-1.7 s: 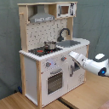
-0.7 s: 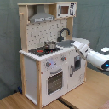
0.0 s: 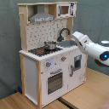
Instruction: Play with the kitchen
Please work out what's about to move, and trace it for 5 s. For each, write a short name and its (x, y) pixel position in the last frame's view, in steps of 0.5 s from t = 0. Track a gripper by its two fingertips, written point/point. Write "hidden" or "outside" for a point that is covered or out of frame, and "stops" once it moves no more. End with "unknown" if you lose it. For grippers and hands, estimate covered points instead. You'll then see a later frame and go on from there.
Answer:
gripper: (73, 36)/(76, 43) (72, 33)/(75, 41) (70, 30)/(73, 39) (67, 29)/(71, 38) (65, 30)/(69, 39) (64, 31)/(68, 40) (63, 31)/(67, 40) (62, 32)/(66, 40) (60, 33)/(64, 41) (59, 35)/(63, 42) (58, 37)/(63, 43)

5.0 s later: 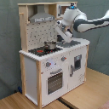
gripper: (58, 37)/(63, 43) (58, 39)/(63, 44) (57, 40)/(63, 45) (56, 41)/(63, 46) (55, 42)/(62, 46) (53, 42)/(60, 46) (52, 43)/(59, 46) (50, 44)/(57, 47) (49, 44)/(56, 47) (50, 43)/(57, 46) (51, 42)/(58, 45)

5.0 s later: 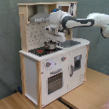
small steel pot: (50, 45) (52, 44) (54, 43) (56, 42) (59, 42) (61, 42) (63, 42) (65, 41) (66, 41) (67, 41) (69, 41)
gripper: (51, 42)/(58, 45) (56, 44)/(56, 44) (58, 46)/(58, 46) (62, 42)/(62, 42) (65, 41)/(65, 41) (67, 42)/(67, 42) (68, 41)/(68, 41) (70, 41)/(70, 41) (71, 40)/(71, 40) (73, 40)/(73, 40) (74, 40)/(74, 40)

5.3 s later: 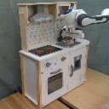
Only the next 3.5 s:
small steel pot: (69, 41) (70, 41) (70, 41) (67, 44) (67, 44) stops
gripper: (75, 41)/(75, 41) (75, 41)/(75, 41) (74, 41)/(74, 41) (73, 44)/(73, 44) (71, 46)/(71, 46) (67, 44)/(74, 46) (65, 43)/(71, 46) (64, 40)/(71, 43)

